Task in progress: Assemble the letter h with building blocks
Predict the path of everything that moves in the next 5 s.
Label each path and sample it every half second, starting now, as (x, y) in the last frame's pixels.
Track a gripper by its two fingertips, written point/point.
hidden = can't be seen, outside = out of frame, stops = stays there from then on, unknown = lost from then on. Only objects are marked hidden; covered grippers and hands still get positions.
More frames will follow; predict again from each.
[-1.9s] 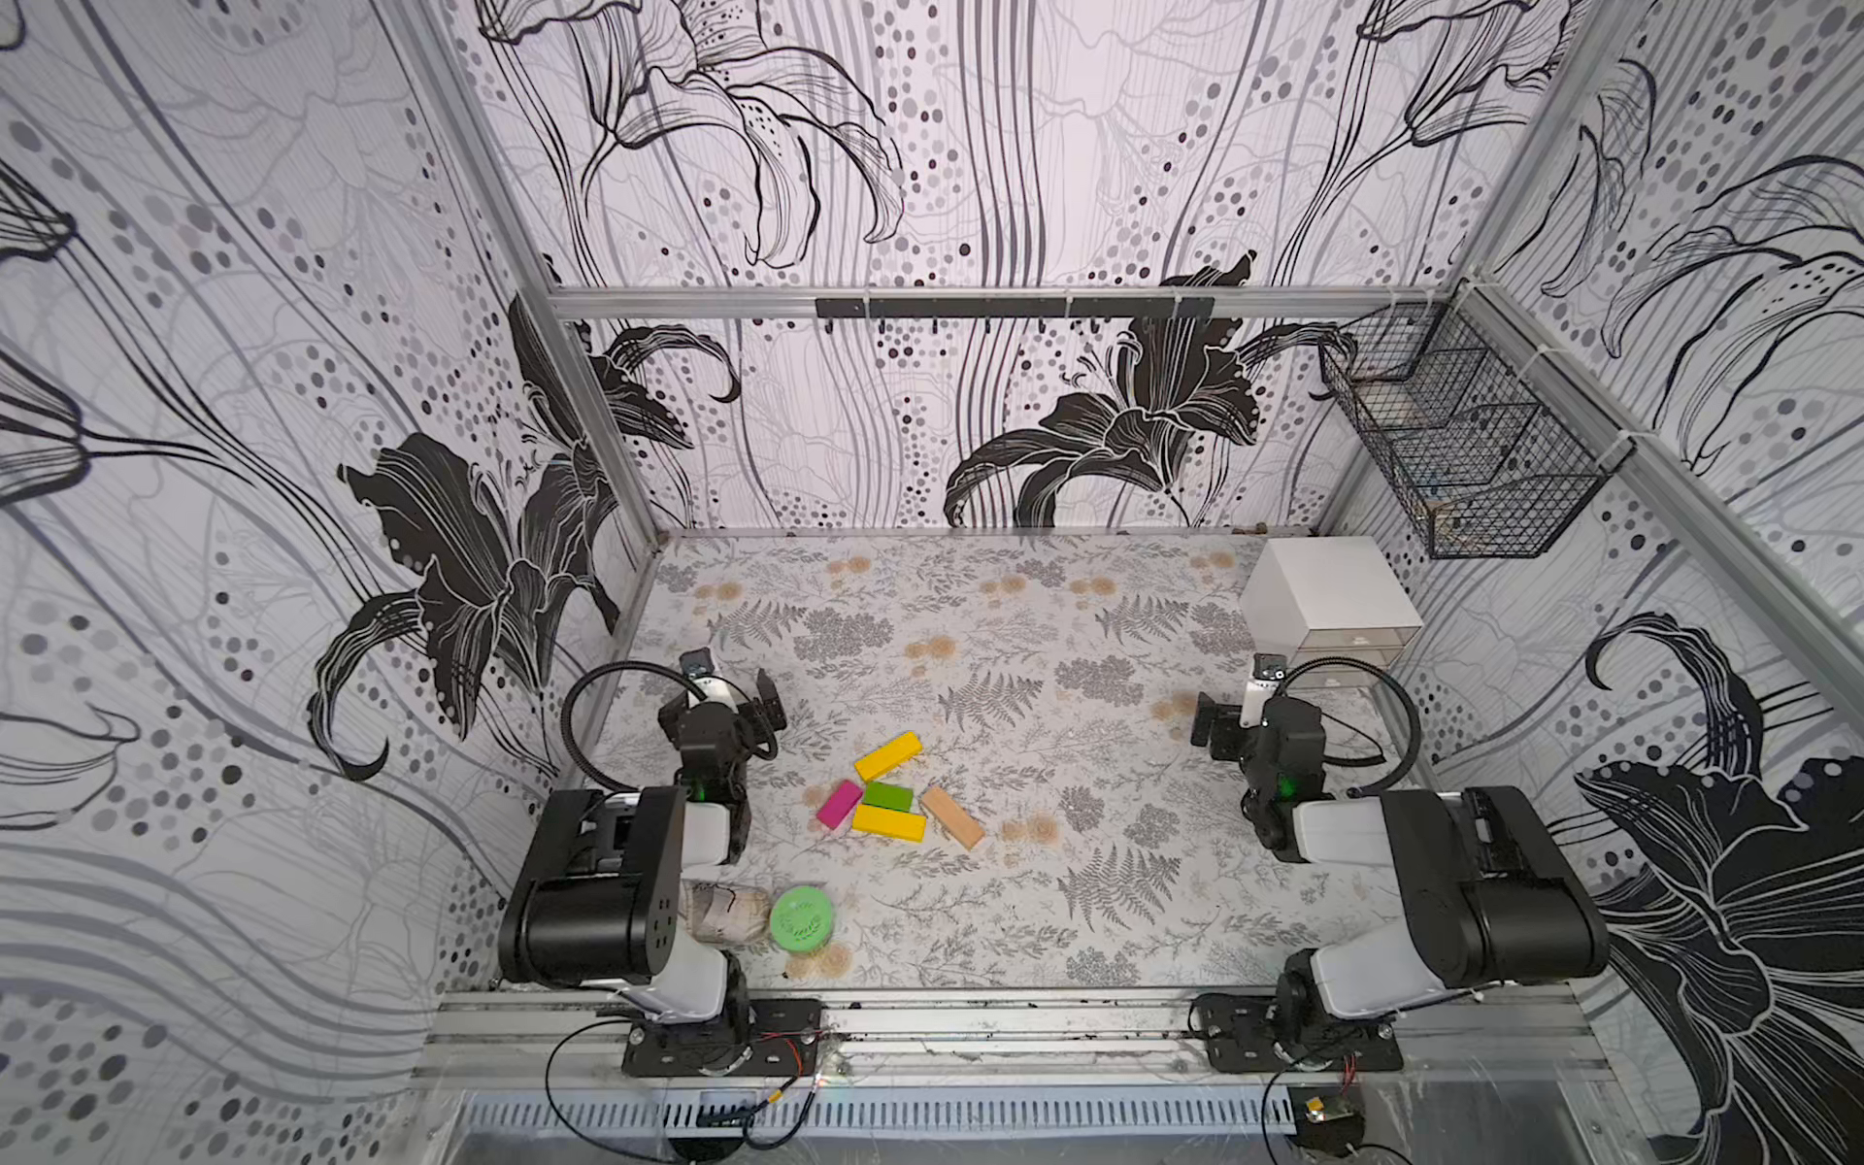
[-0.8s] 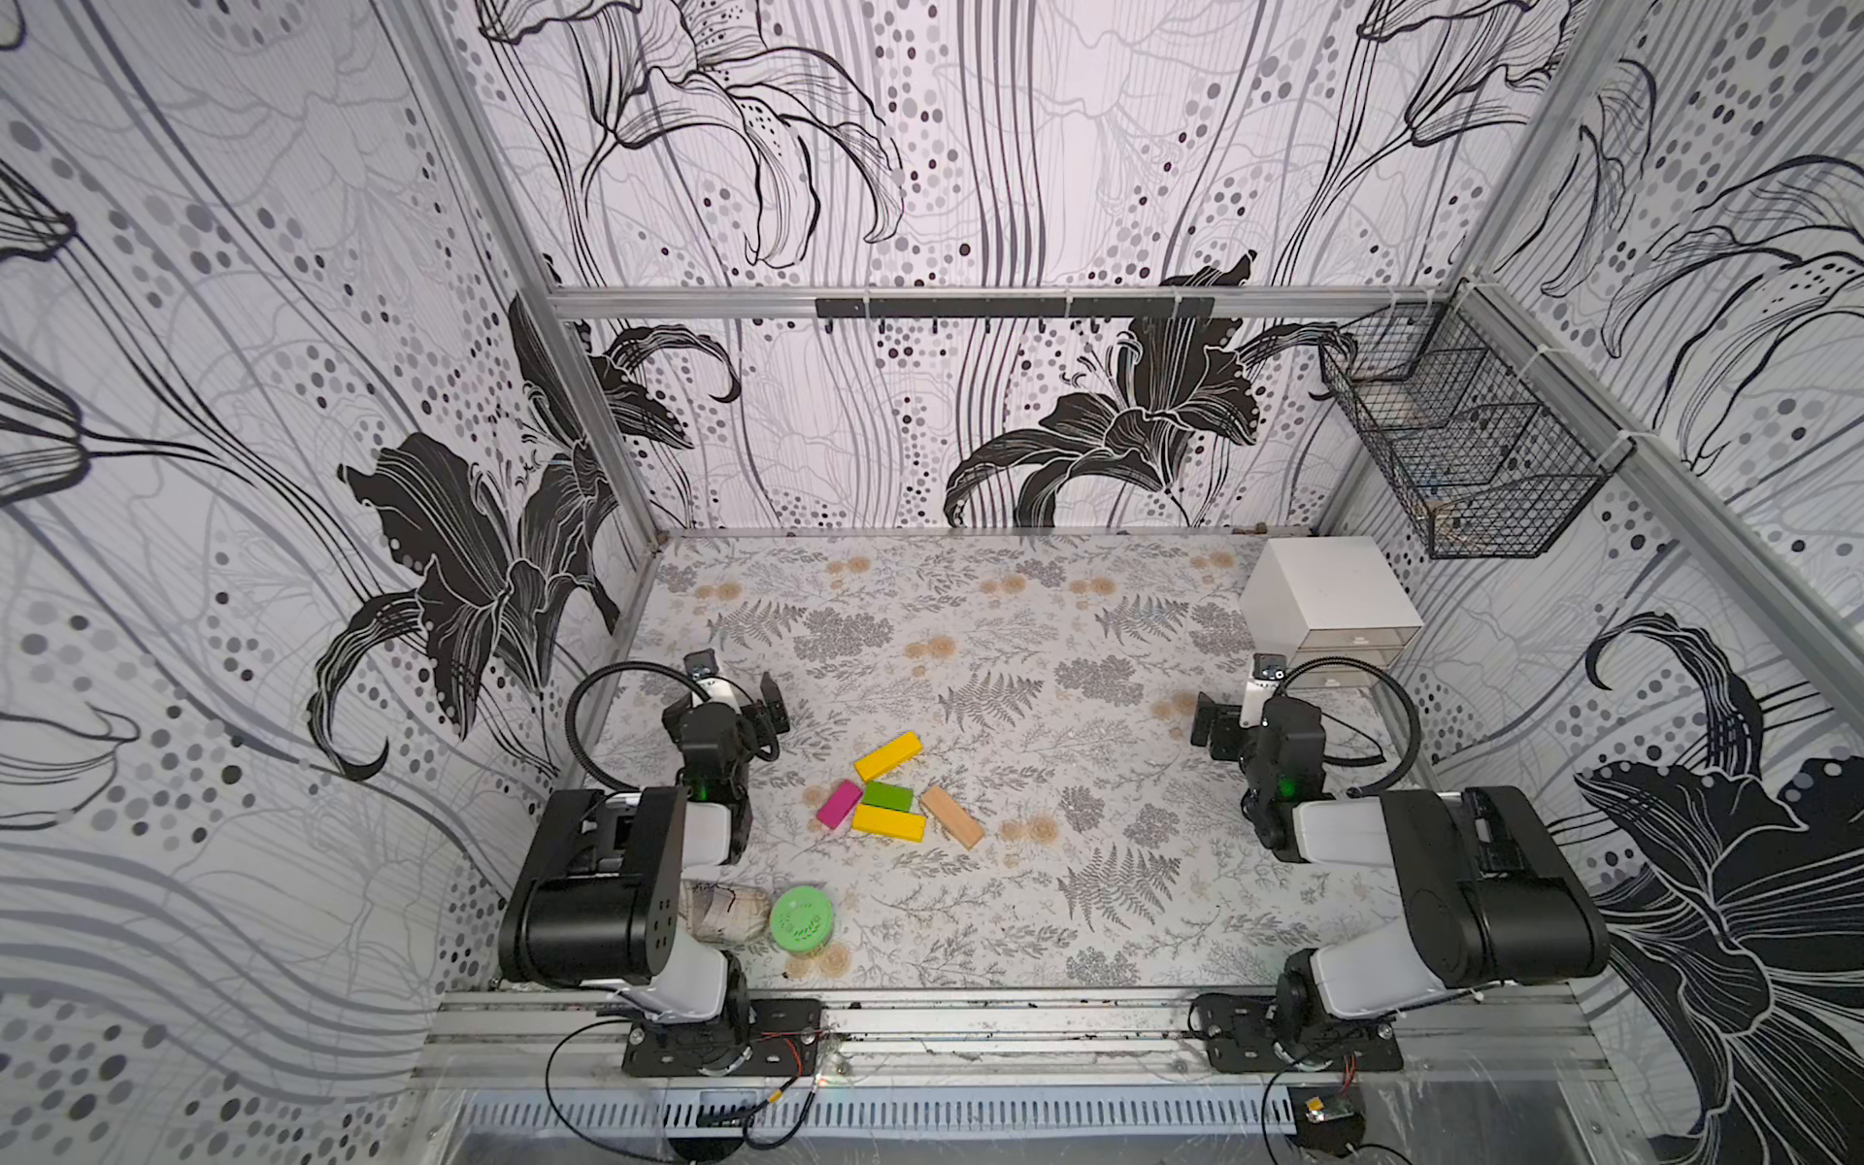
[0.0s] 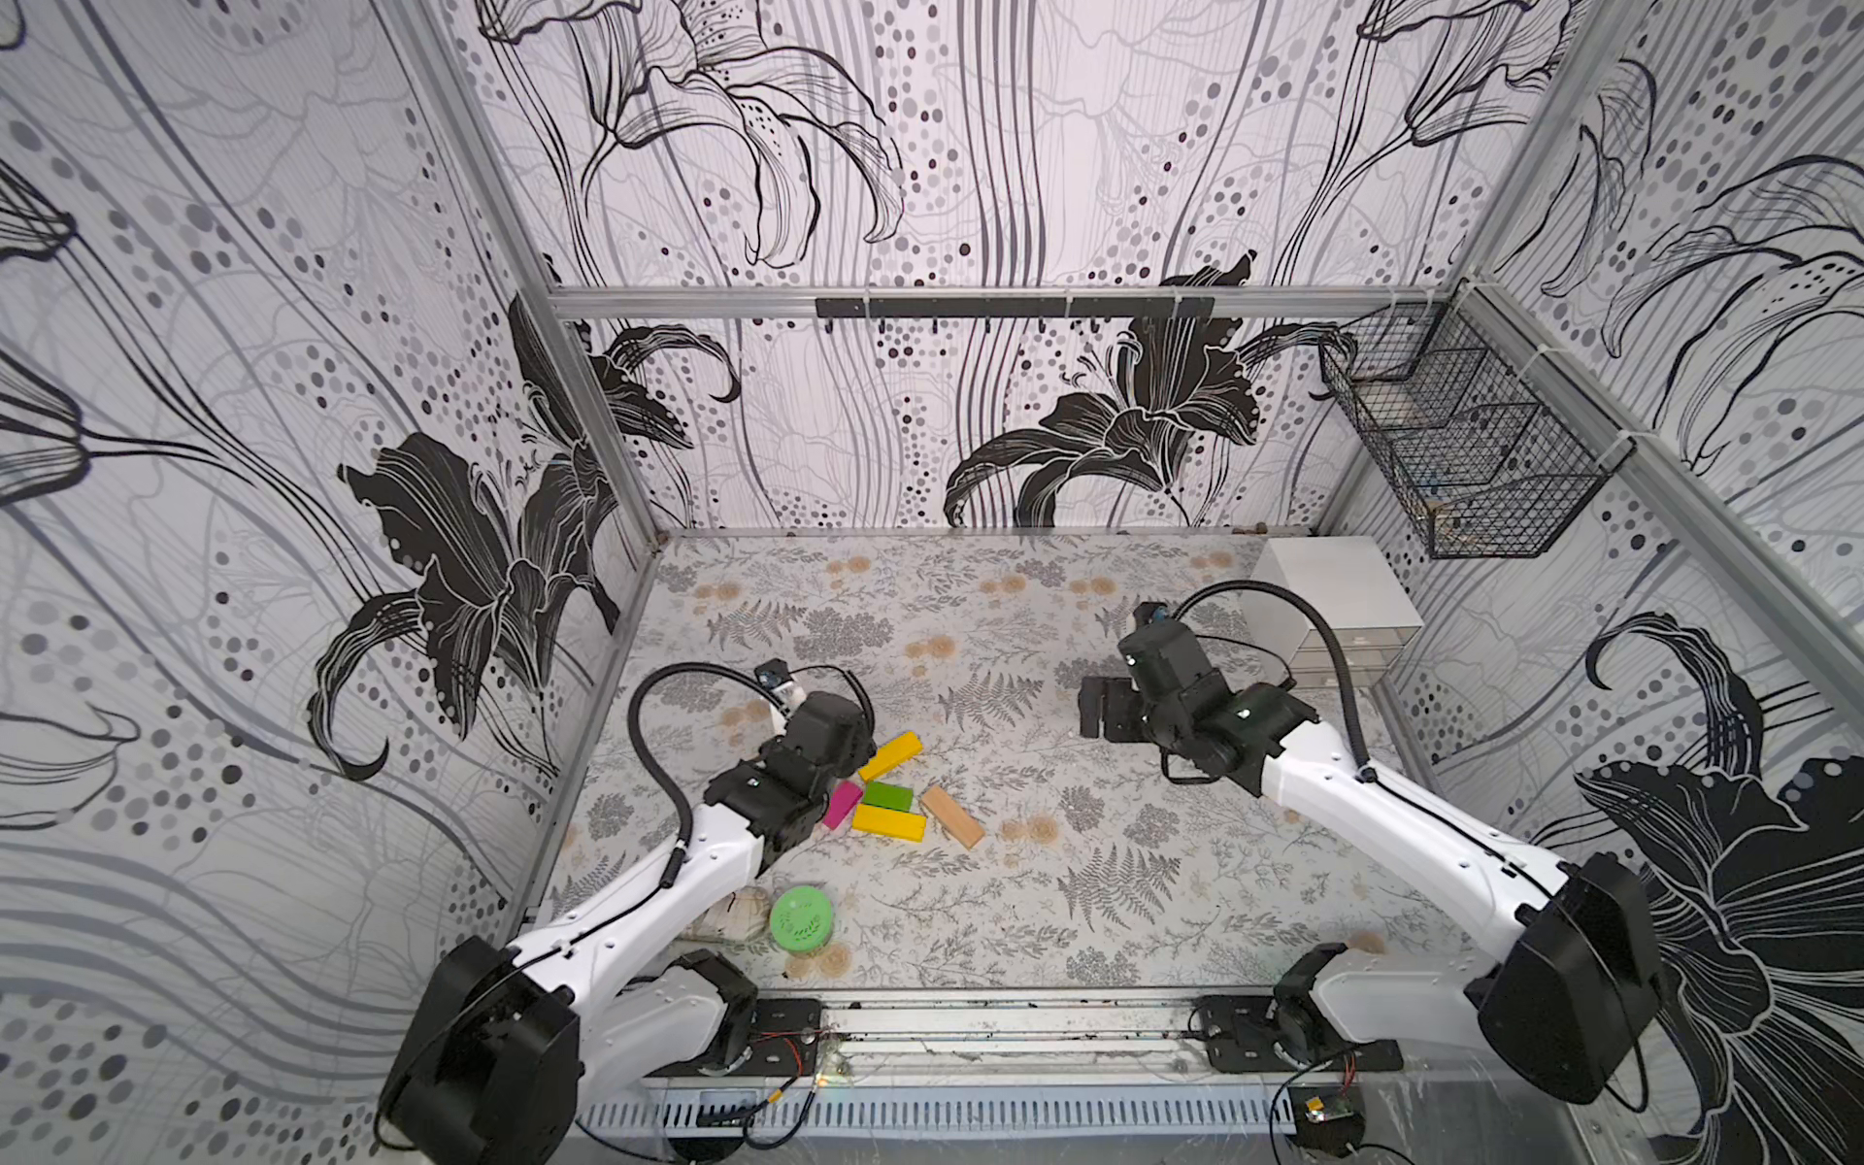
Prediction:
tan wooden block: (952, 815) (952, 815) hidden hidden hidden (1011, 728) hidden hidden (1011, 728) hidden hidden
robot's left gripper: (801, 738)/(851, 712) (821, 770)/(863, 749) (817, 765)/(857, 741) (815, 773)/(855, 749) (819, 786)/(856, 761) (827, 792)/(863, 767) (824, 795)/(861, 768) (763, 817)/(792, 777) (766, 811)/(795, 771) stops
robot's right gripper: (1082, 700)/(1155, 700) (992, 796)/(1050, 777) (932, 830)/(973, 806) (953, 816)/(971, 806) (983, 726)/(1002, 722) (999, 735)/(1018, 732) (990, 739)/(1033, 733) (903, 766)/(959, 751) (885, 803)/(938, 785) (900, 784)/(952, 768) (891, 775)/(936, 759)

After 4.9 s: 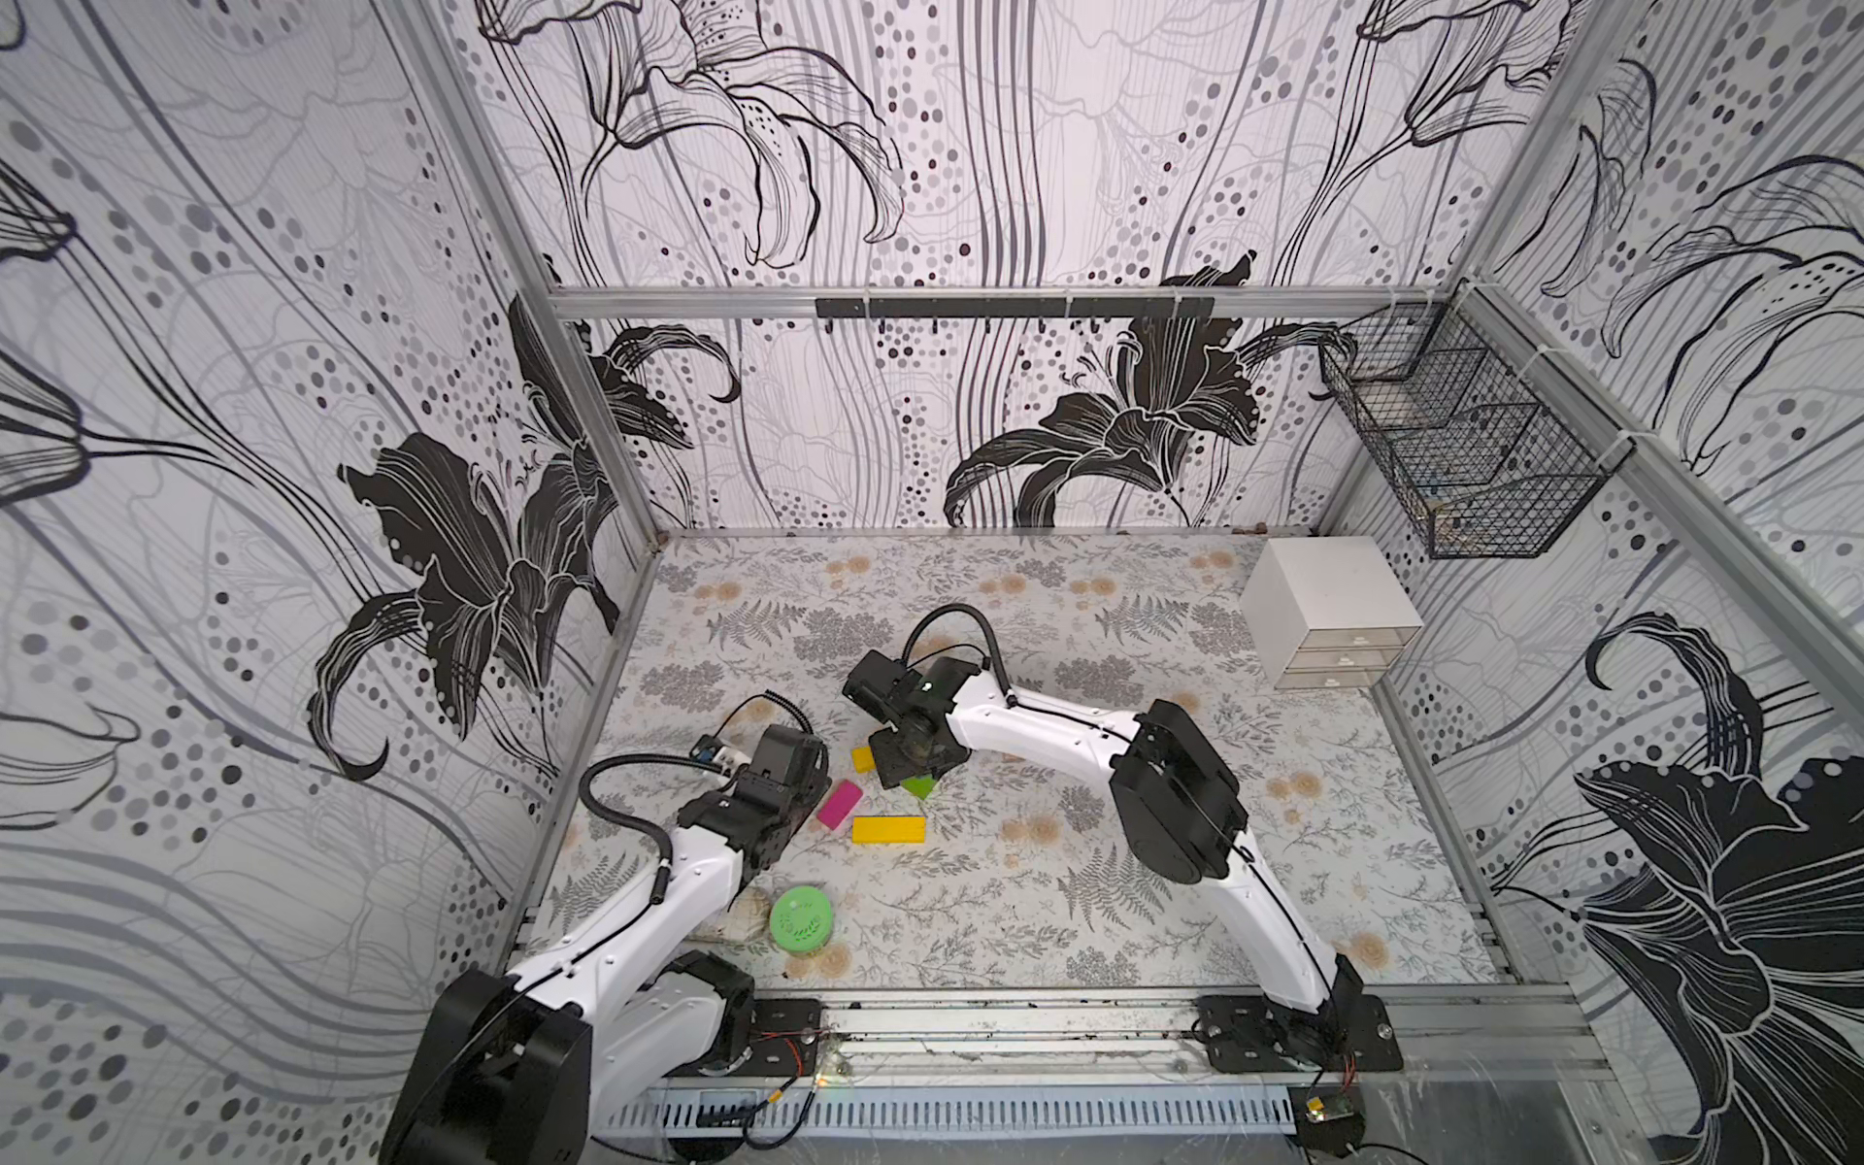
robot's right gripper: (891, 770)/(935, 755) (880, 762)/(932, 745) (911, 772)/(961, 761) (938, 801)/(992, 790) (937, 799)/(982, 792) (949, 798)/(992, 791) (1018, 806)/(1063, 799) (1016, 795)/(1059, 790) (1009, 787)/(1052, 782) stops

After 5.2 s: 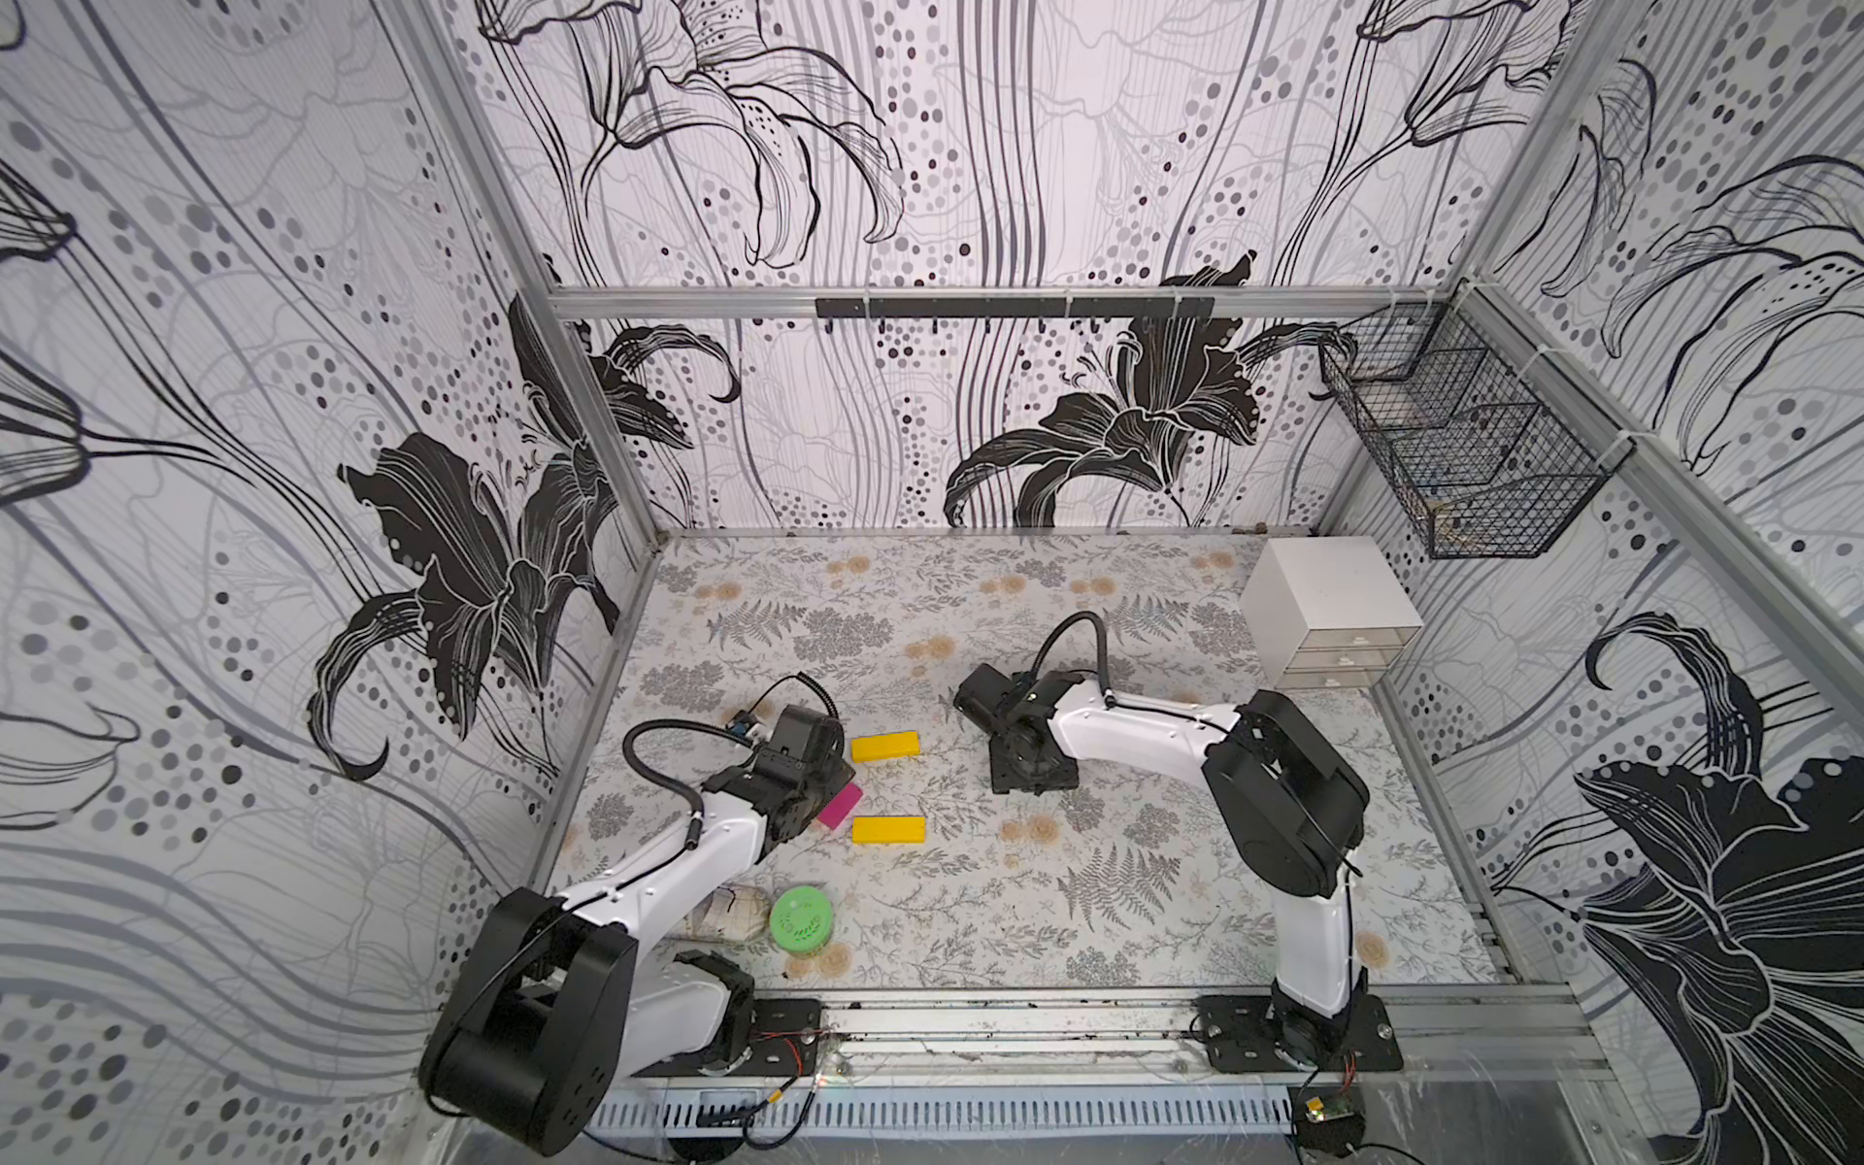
robot's left gripper: (805, 794)/(835, 762) (805, 794)/(835, 762) (805, 794)/(835, 762) (805, 794)/(835, 762) (805, 794)/(835, 762) (804, 794)/(835, 762) (802, 812)/(845, 773) (818, 817)/(870, 775) (829, 813)/(863, 783) (830, 755)/(868, 729) (1042, 690)/(1085, 677)
robot's right gripper: (1010, 779)/(1053, 776) (1010, 779)/(1053, 776) (1007, 777)/(1049, 773) (1005, 777)/(1051, 772) (1005, 776)/(1053, 772) (1000, 776)/(1056, 769) (992, 752)/(1051, 741) (989, 740)/(1051, 730) (1003, 741)/(1065, 732) (1085, 718)/(1147, 728) (1240, 710)/(1303, 744)

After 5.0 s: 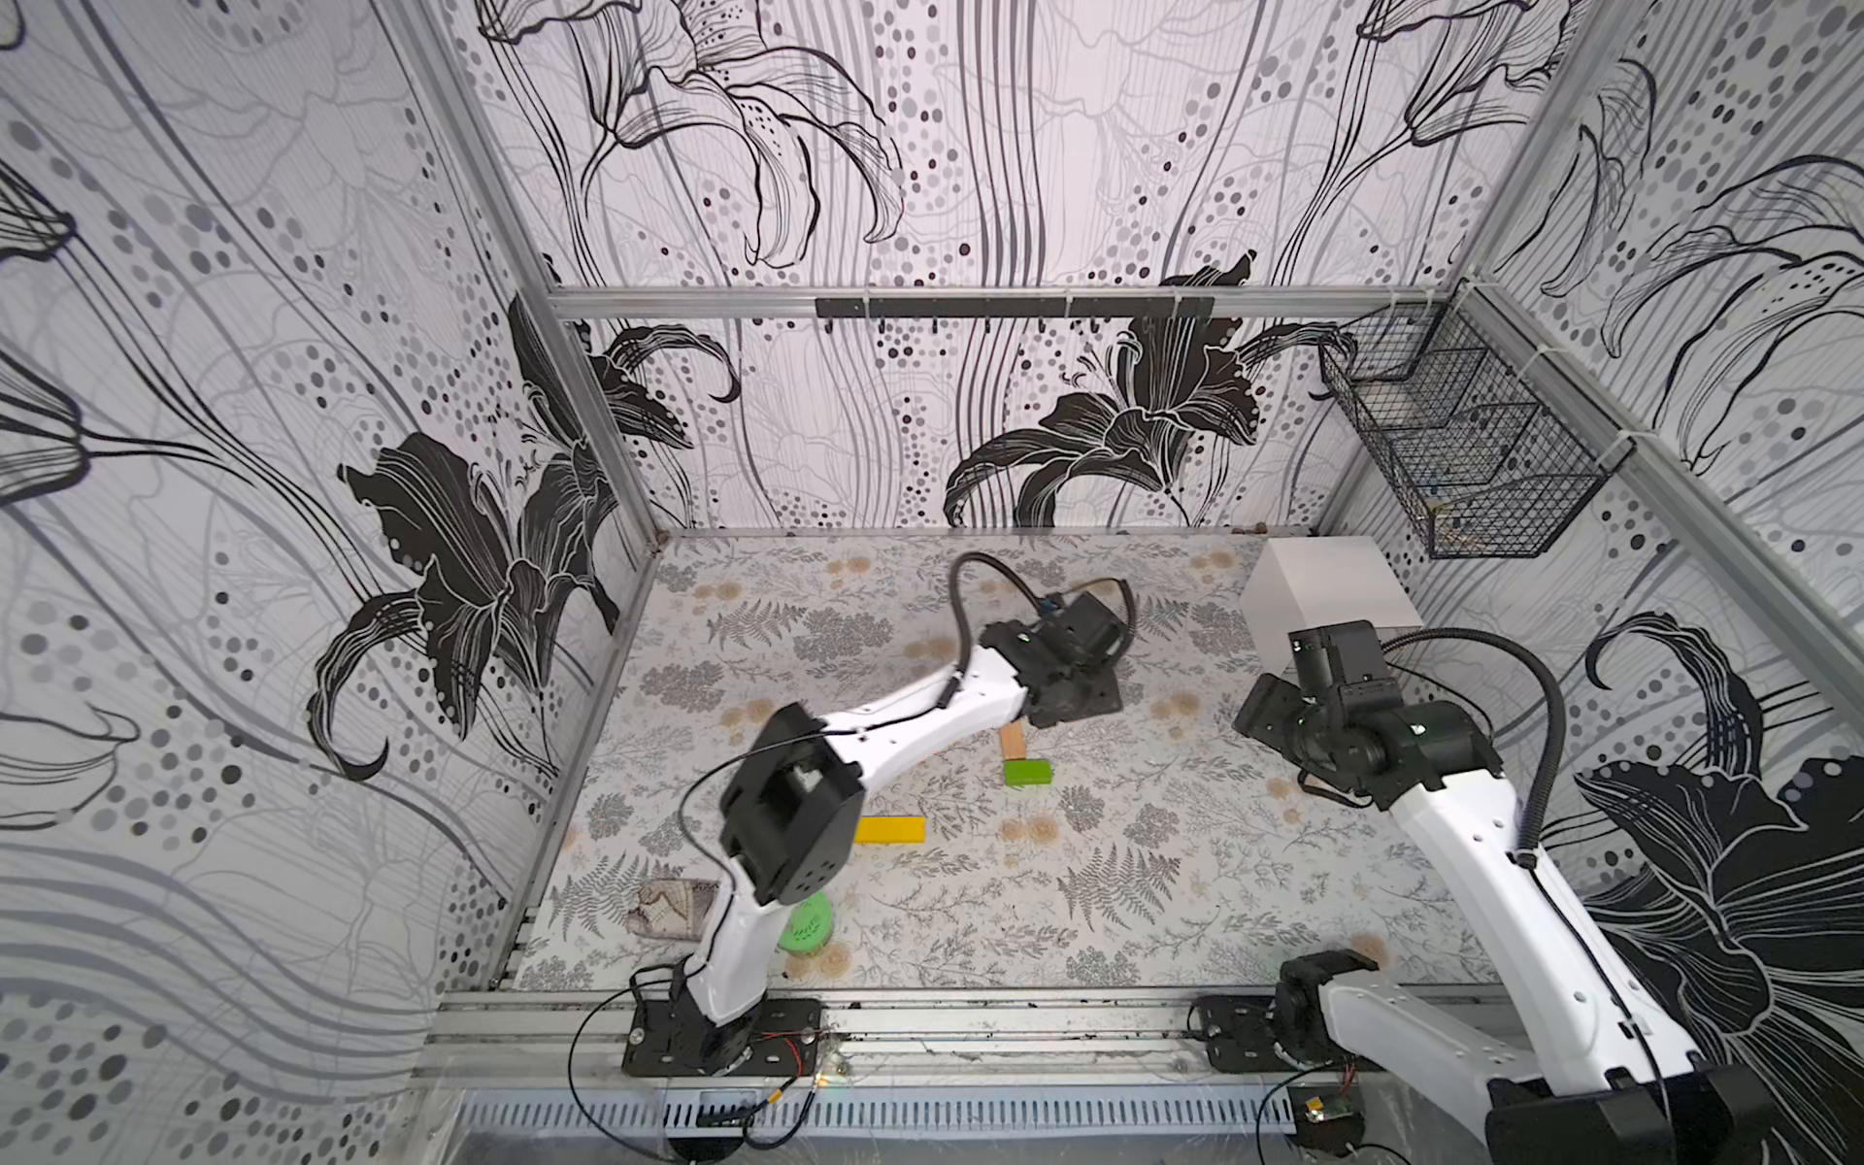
magenta block: hidden (1147, 769) (1153, 772) (1153, 772) (1150, 772) (1119, 774) (1102, 770) stops
robot's left gripper: (1059, 699)/(1102, 688) (1106, 754)/(1165, 741) (1006, 682)/(1077, 661) (868, 711)/(933, 679) (869, 720)/(932, 688) (869, 727)/(930, 696) (867, 735)/(927, 705) (870, 744)/(929, 713) (874, 753)/(926, 726) stops
robot's right gripper: (1244, 711)/(1307, 746) (1234, 742)/(1298, 774) (1169, 764)/(1237, 786) (1124, 767)/(1185, 772) (1124, 772)/(1172, 773) (1081, 773)/(1124, 774) (1067, 769)/(1120, 771) (1074, 757)/(1125, 759) (1092, 766)/(1134, 774) (1088, 762)/(1125, 770) (1082, 763)/(1118, 770)

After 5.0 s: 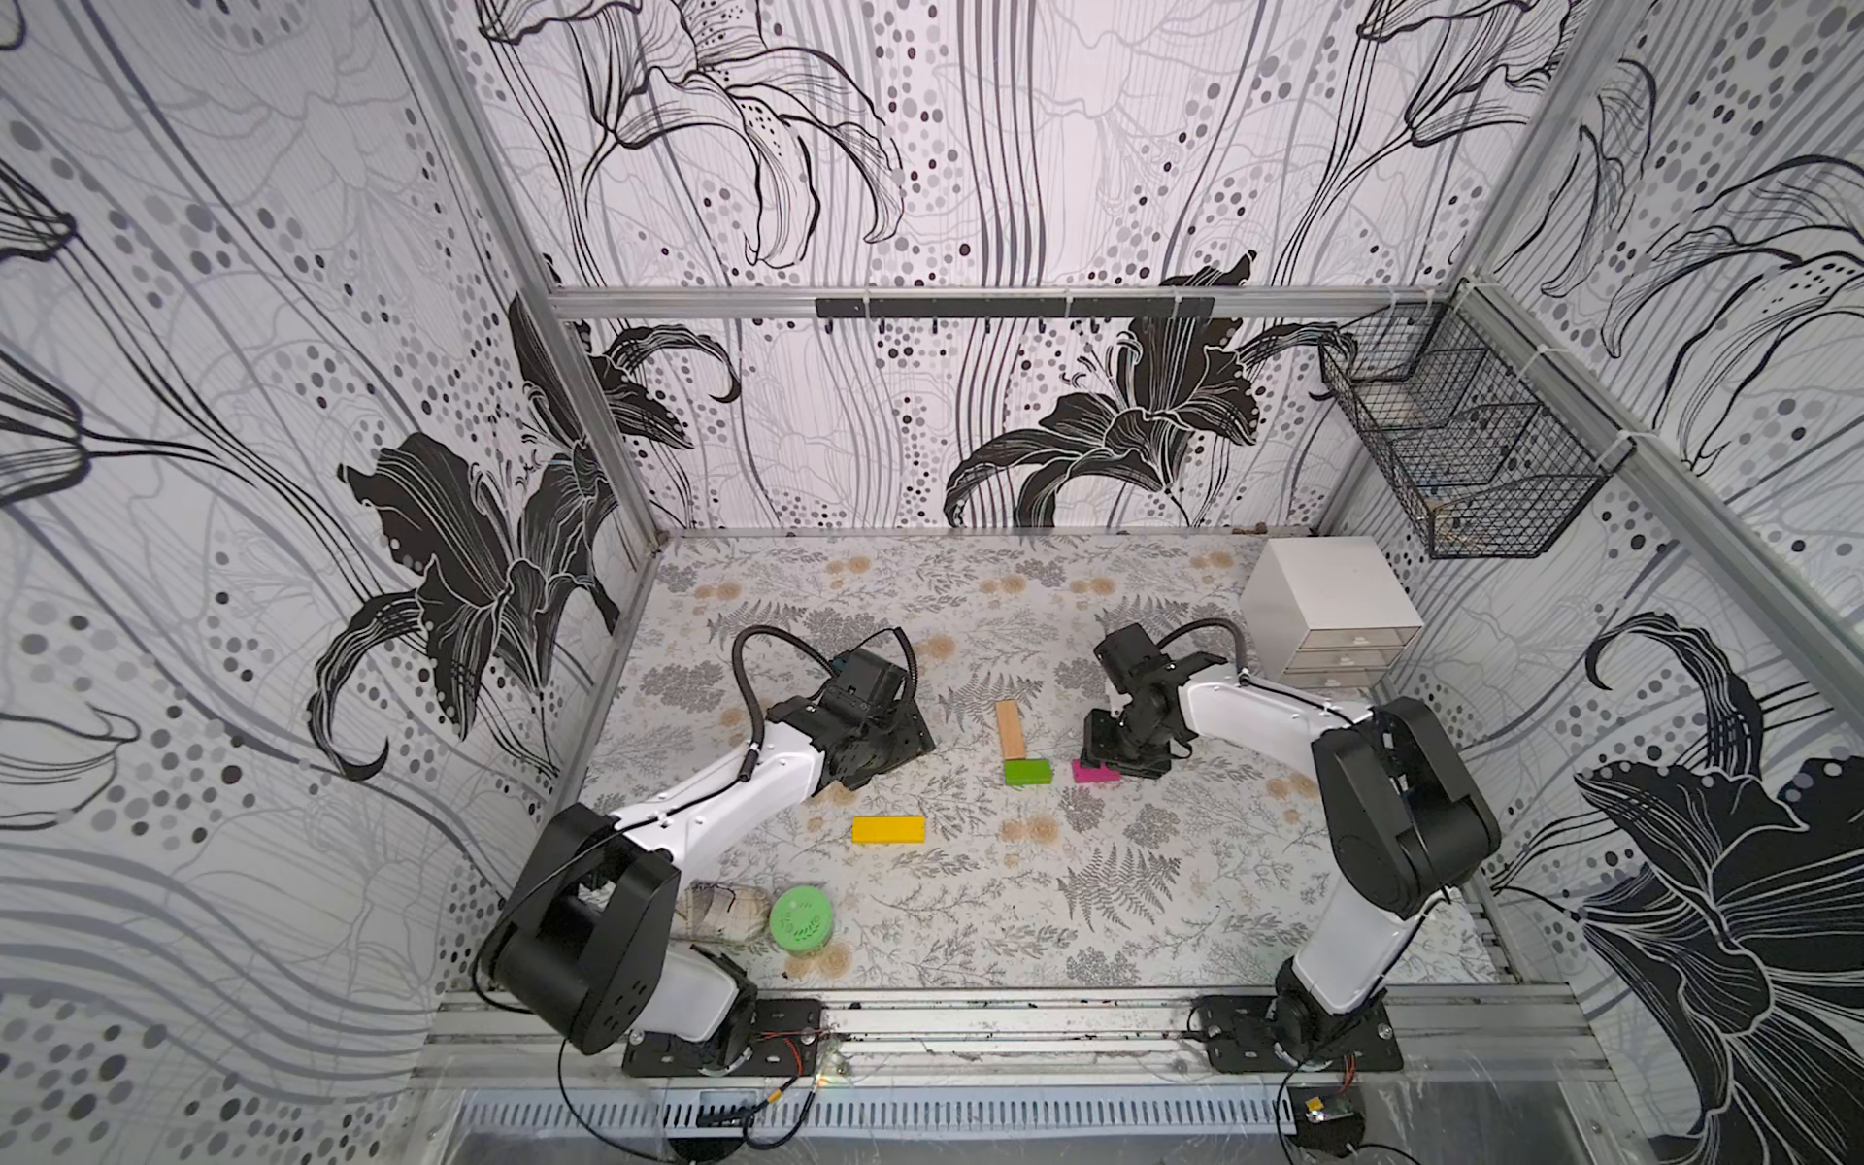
robot's right gripper: (1082, 763)/(1118, 770) (1076, 763)/(1111, 770) (1065, 761)/(1100, 767) (1061, 762)/(1096, 767) (1059, 761)/(1094, 767) (1057, 763)/(1092, 768) (1066, 749)/(1112, 754) (1027, 789)/(1046, 788) (1021, 801)/(1038, 801) (999, 737)/(1014, 736) (1029, 729)/(1042, 728)

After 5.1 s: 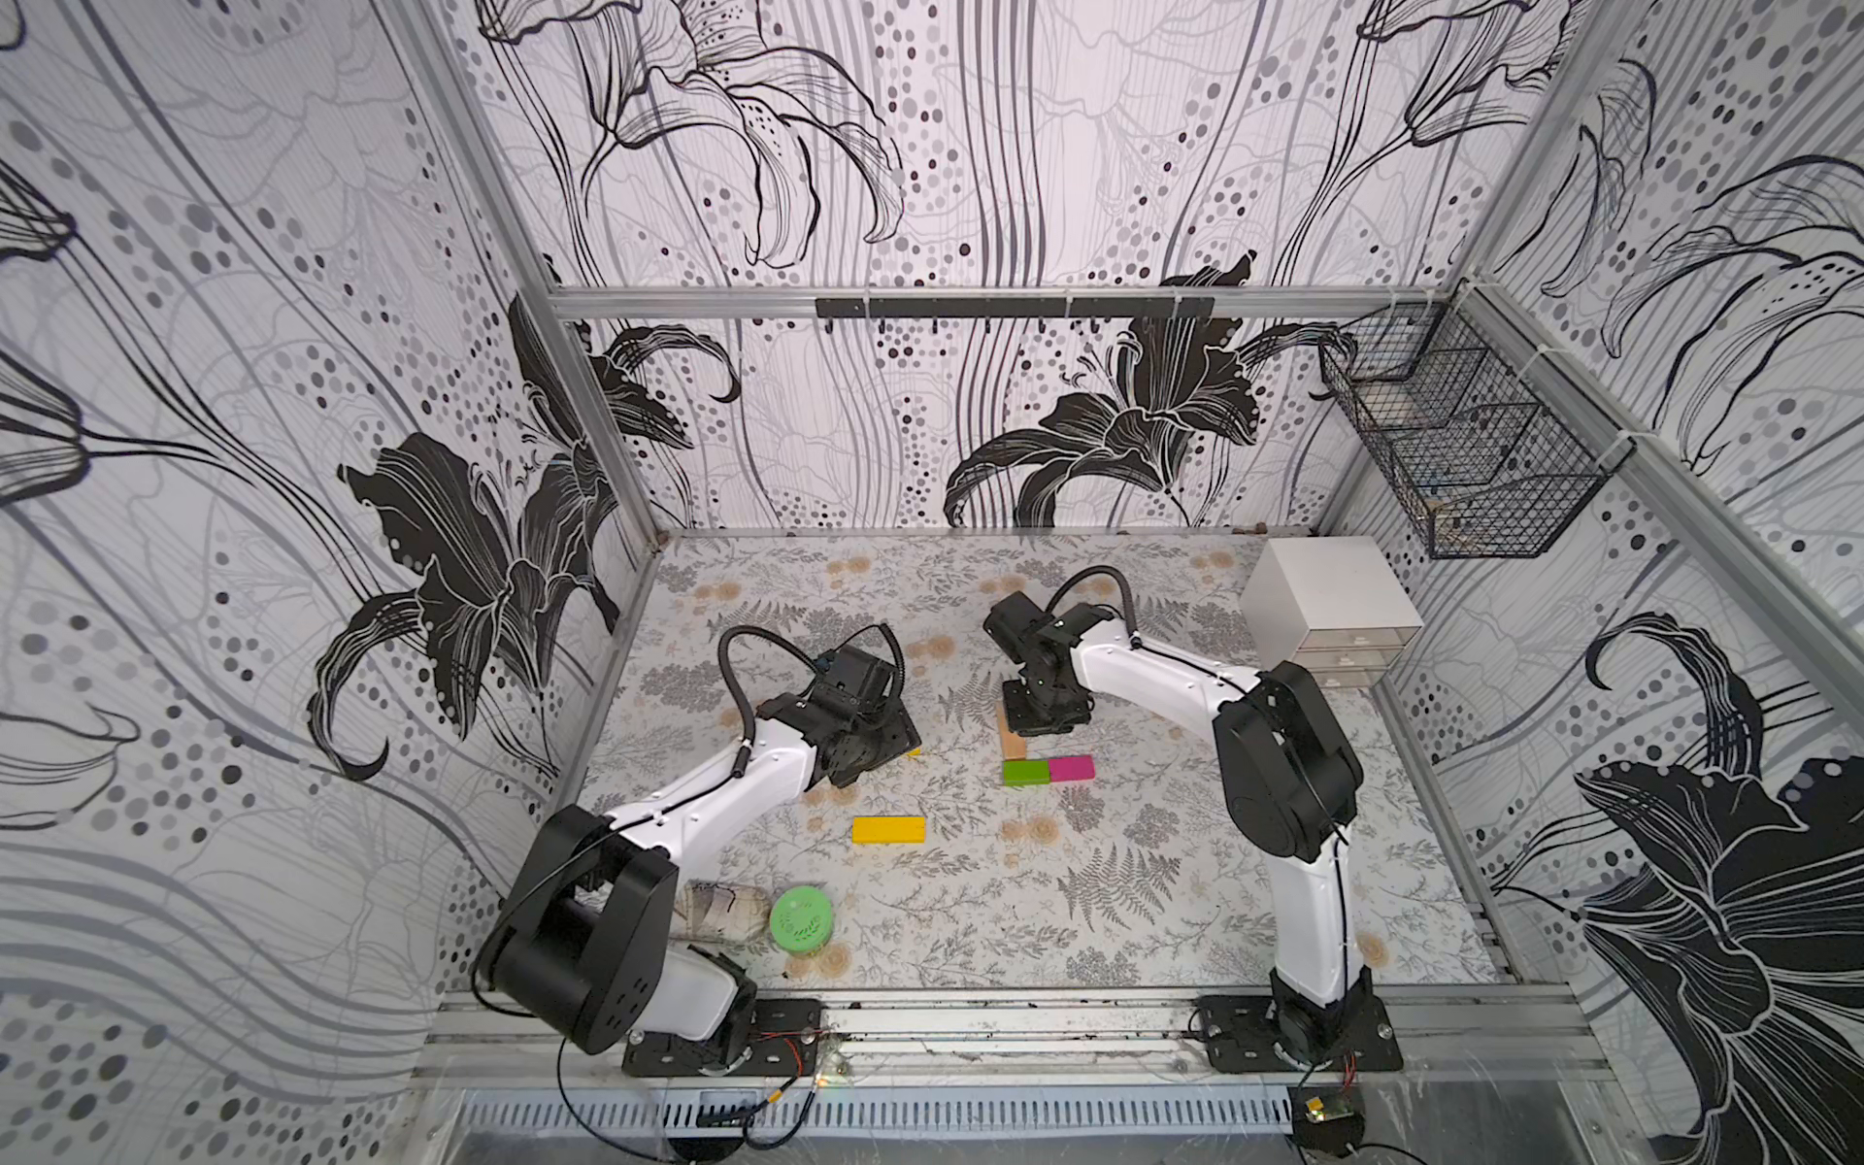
robot's left gripper: (863, 755)/(908, 729) (863, 755)/(908, 729) (863, 755)/(908, 729) (863, 755)/(908, 730) (863, 756)/(908, 731) (856, 759)/(902, 733) (787, 794)/(818, 759) (764, 799)/(790, 765) (763, 801)/(789, 767) (763, 803)/(789, 769) (789, 790)/(815, 761)
robot's right gripper: (1029, 729)/(1043, 728) (1031, 738)/(1043, 736) (1030, 743)/(1043, 742) (1028, 746)/(1041, 744) (1028, 748)/(1040, 746) (1016, 716)/(1049, 709) (908, 817)/(955, 776) (864, 837)/(902, 793) (874, 848)/(904, 813) (889, 839)/(903, 824) (951, 825)/(971, 816)

